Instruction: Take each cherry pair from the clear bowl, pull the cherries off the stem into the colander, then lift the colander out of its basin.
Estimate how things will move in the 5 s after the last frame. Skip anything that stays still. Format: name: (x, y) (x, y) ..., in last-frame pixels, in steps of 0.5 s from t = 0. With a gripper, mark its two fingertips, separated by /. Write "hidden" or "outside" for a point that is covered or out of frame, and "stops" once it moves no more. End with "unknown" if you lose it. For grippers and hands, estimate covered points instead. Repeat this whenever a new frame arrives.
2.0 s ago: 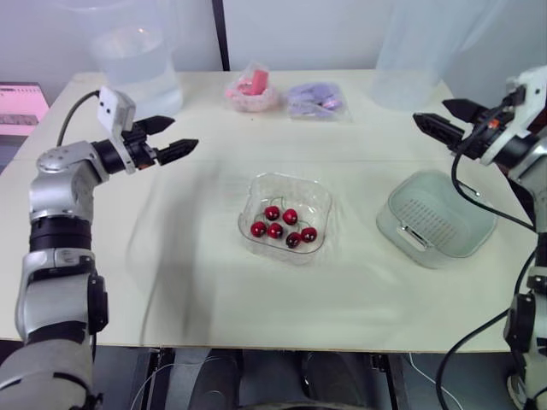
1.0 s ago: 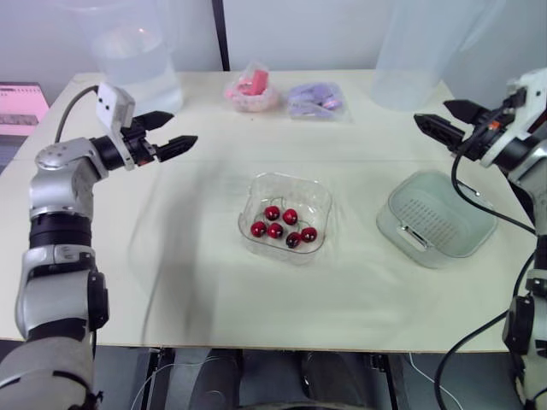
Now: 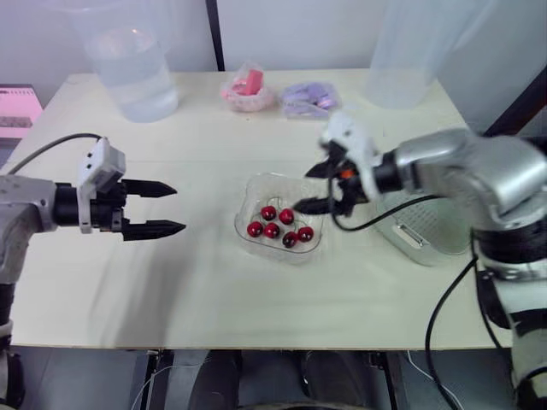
red cherry: (286, 216) (285, 216) (282, 216) (277, 214) (277, 214) (277, 214) (278, 213) (278, 200) (277, 185) (277, 169) (269, 159)
red cherry: (268, 213) (266, 213) (264, 213) (259, 214) (258, 214) (258, 214) (259, 214) (257, 202) (255, 187) (253, 172) (245, 161)
dark red cherry: (290, 240) (287, 240) (286, 238) (282, 236) (281, 235) (280, 235) (285, 236) (285, 234) (284, 232) stops
red cherry: (305, 234) (303, 234) (301, 232) (297, 230) (296, 229) (296, 229) (299, 228) (298, 227) stops
green forked cherry stem: (275, 202) (273, 202) (270, 202) (265, 202) (264, 202) (264, 202) (264, 202) (262, 188) (258, 171) (255, 153) (247, 142)
green forked cherry stem: (298, 226) (297, 226) (294, 224) (289, 222) (288, 221) hidden (290, 221) (290, 220) stops
left gripper: (178, 191)/(186, 226) (198, 189)/(209, 225) (200, 186)/(211, 223) (203, 182)/(215, 219) (206, 183)/(219, 219) (209, 185)/(223, 220) (209, 182)/(224, 216) (223, 168)/(236, 195) (241, 152)/(251, 169) (260, 136)/(266, 143) (256, 126)/(262, 130)
right gripper: (304, 175)/(291, 208) (288, 200)/(285, 220) (282, 201)/(280, 220) (277, 204)/(277, 224) (274, 204)/(273, 223) (274, 206)/(272, 228) (276, 207)/(274, 220) (276, 193)/(274, 207) (274, 176)/(274, 191) (272, 159)/(274, 176) (282, 147)/(275, 185)

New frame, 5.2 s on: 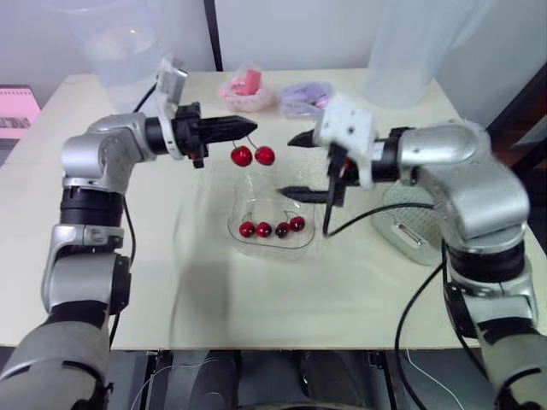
red cherry: (265, 155) (272, 152) (275, 151) (275, 151) (283, 157) (345, 170) (407, 184) (421, 213) hidden hidden hidden
red cherry: (242, 156) (247, 151) (249, 150) (250, 150) (256, 149) (253, 150) (249, 151) (246, 152) (250, 145) stops
green forked cherry stem: (244, 138) (249, 134) (252, 133) (252, 133) (260, 133) (258, 134) (256, 136) (254, 136) (257, 128) stops
left gripper: (253, 122)/(258, 126) (260, 117)/(265, 122) (264, 115)/(269, 120) (265, 116)/(270, 121) (271, 114)/(276, 119) (267, 116)/(272, 121) (263, 118)/(268, 123) (260, 120)/(265, 124) (263, 110)/(268, 114) stops
right gripper: (287, 143)/(276, 190) (284, 144)/(266, 175) (281, 143)/(262, 165) (279, 141)/(262, 157) (285, 147)/(271, 163) (348, 161)/(332, 175) (412, 176)/(393, 186) (434, 164)/(406, 179) (305, 149)/(279, 162) (260, 143)/(241, 153) (246, 138)/(232, 144)

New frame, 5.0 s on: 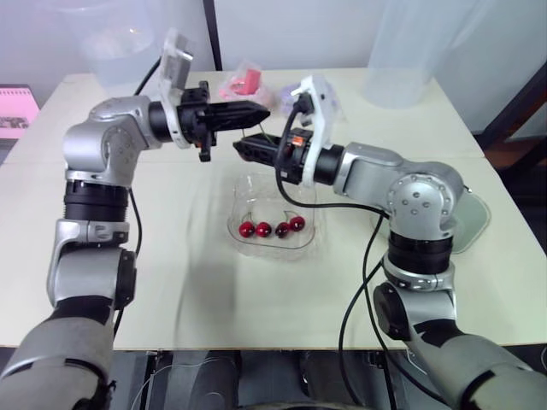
red cherry: (250, 148) (259, 155) (281, 168) (415, 191) (416, 202) hidden hidden hidden (411, 193) (411, 193) hidden
red cherry: (263, 230) (264, 230) (265, 230) (265, 230) (260, 230) hidden hidden (261, 229) (259, 229) (259, 227) (272, 201)
red cherry: (247, 230) (247, 230) (249, 230) (249, 230) (244, 230) (253, 229) (250, 228) (244, 228) (242, 229) (242, 228) (253, 204)
green forked cherry stem: (257, 129) (261, 130) (261, 109) (255, 127) (224, 133) (181, 187) (169, 208) (165, 217) stops
green forked cherry stem: (251, 219) (251, 219) (253, 219) (253, 219) (248, 219) hidden hidden (248, 218) (246, 218) (246, 216) (255, 188)
left gripper: (266, 108)/(271, 114) (266, 108)/(271, 113) (262, 85)/(268, 90) (257, 107)/(262, 111) (222, 115)/(228, 119) (175, 172)/(181, 175) (181, 175)/(189, 195) (200, 175)/(207, 214) (207, 208)/(208, 248) (207, 210)/(210, 250) (208, 164)/(216, 195)
right gripper: (246, 138)/(232, 144) (255, 146)/(241, 154) (275, 162)/(262, 171) (411, 185)/(396, 192) (407, 147)/(382, 164) (268, 178)/(249, 208) (259, 187)/(245, 220) (277, 191)/(267, 221) (263, 208)/(259, 230) (261, 215)/(258, 232) (274, 192)/(270, 208)

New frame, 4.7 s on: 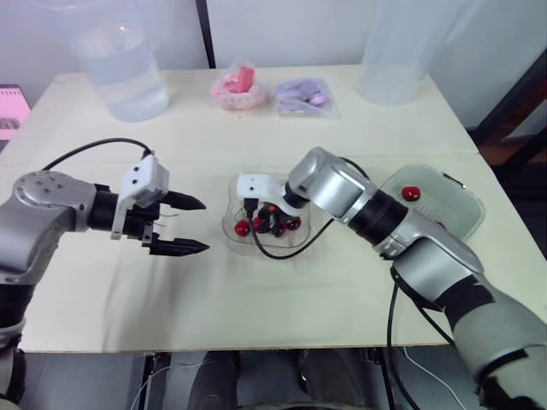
red cherry: (438, 229) hidden hidden hidden hidden hidden hidden hidden (442, 238) (444, 238) (439, 236)
red cherry: (411, 193) hidden hidden hidden hidden (418, 200) hidden hidden (422, 202) (422, 202) (417, 200)
red cherry: (260, 225) (280, 184) (276, 177) (271, 170) (271, 165) (277, 165) (282, 175) (287, 186) (337, 177) hidden (400, 209)
red cherry: (242, 228) (261, 188) (255, 180) (250, 173) (250, 168) (251, 162) (251, 152) (251, 141) (246, 147) (247, 159) (255, 152)
dark red cherry: (278, 229) (285, 229) (285, 229) (285, 229) (285, 229) (285, 229) (285, 229) (284, 228) (287, 229) (289, 229) (284, 228)
green forked cherry stem: (162, 218) (168, 215) (168, 215) (168, 215) (169, 215) (170, 215) (169, 215) (169, 215) (172, 214) (174, 214) (169, 215)
green forked cherry stem: (245, 215) (261, 169) (255, 162) (250, 155) (249, 149) (250, 142) (251, 131) (252, 120) (249, 127) (249, 140) (258, 133)
clear plastic bowl: (268, 214) (273, 214) (273, 214) (273, 214) (274, 214) (275, 214) (274, 214) (274, 214) (277, 214) (279, 214) (274, 214)
left gripper: (206, 208)/(210, 247) (209, 135)/(220, 161) (244, 137)/(250, 152) (263, 137)/(267, 143) (261, 134)/(266, 138) (265, 128)/(270, 133) (263, 115)/(269, 120) (262, 102)/(267, 108) (258, 110)/(263, 115) (258, 124)/(263, 129) (267, 116)/(272, 122)
right gripper: (260, 216)/(257, 231) (283, 176)/(278, 192) (279, 167)/(272, 184) (275, 159)/(269, 181) (277, 150)/(266, 181) (283, 149)/(264, 179) (288, 162)/(271, 188) (293, 176)/(278, 196) (343, 169)/(327, 185) (425, 192)/(405, 207) (358, 160)/(337, 177)

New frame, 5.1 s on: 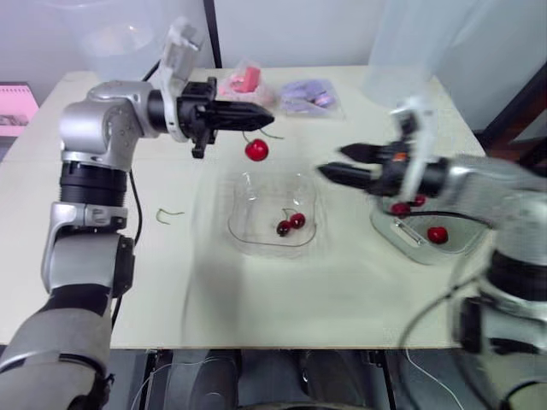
red cherry: (256, 150) (257, 151) (257, 152) (258, 154) (262, 157) (273, 135) (273, 143) (273, 148) (272, 149) (274, 157) (282, 170)
green forked cherry stem: (260, 132) (261, 132) (262, 133) (263, 133) (266, 131) (266, 116) (262, 128) (264, 133) (264, 133) (269, 135) (272, 120)
left gripper: (269, 114)/(274, 120) (270, 114)/(275, 120) (271, 115)/(276, 121) (272, 114)/(277, 120) (272, 110)/(277, 115) (270, 94)/(276, 99) (267, 108)/(272, 114) (268, 113)/(273, 119) (268, 113)/(273, 119) (272, 114)/(277, 119) (273, 101)/(279, 105)
right gripper: (338, 149)/(316, 167) (308, 147)/(288, 163) (278, 145)/(259, 159) (255, 145)/(237, 157) (262, 150)/(242, 164) (260, 166)/(246, 176) (271, 141)/(249, 157) (269, 136)/(245, 152) (270, 140)/(249, 154) (273, 148)/(253, 161) (278, 164)/(261, 176)

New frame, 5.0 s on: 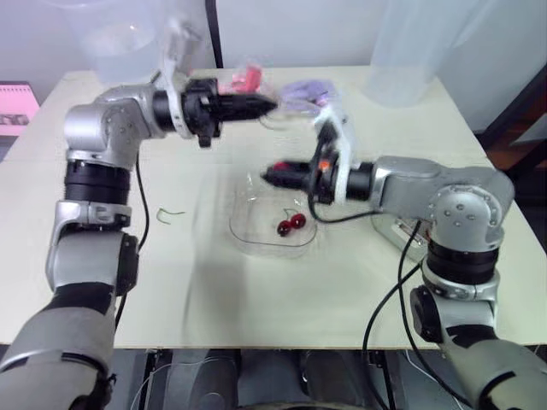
red cherry: hidden hidden (399, 213) (395, 211) hidden hidden (391, 204) hidden hidden hidden hidden
red cherry: (282, 170) (340, 184) (422, 189) (416, 216) hidden hidden hidden hidden hidden hidden hidden
dark red cherry: (284, 228) (286, 228) (289, 229) (289, 229) (289, 229) (286, 228) (283, 229) (284, 229) (283, 228) (279, 226) (260, 226)
red cherry: (298, 221) (300, 222) (303, 222) (303, 222) (303, 222) (301, 222) (297, 221) (298, 221) (298, 222) (295, 222) (277, 221)
green forked cherry stem: (272, 120) (263, 105) (257, 132) (235, 151) (185, 190) (199, 194) (209, 194) stops
left gripper: (273, 101)/(279, 105) (261, 86)/(266, 91) (255, 115)/(260, 120) (235, 136)/(240, 141) (185, 178)/(190, 182) (169, 170)/(179, 178) (189, 177)/(196, 197) (214, 204)/(213, 231) (216, 211)/(215, 239) (222, 200)/(222, 228) (218, 195)/(219, 222)
right gripper: (278, 164)/(261, 176) (338, 176)/(320, 188) (429, 171)/(407, 183) (383, 182)/(359, 200) (248, 183)/(229, 210) (238, 180)/(222, 208) (263, 187)/(258, 218) (277, 206)/(284, 228) (286, 214)/(296, 228) (287, 216)/(299, 228) (271, 215)/(283, 225)

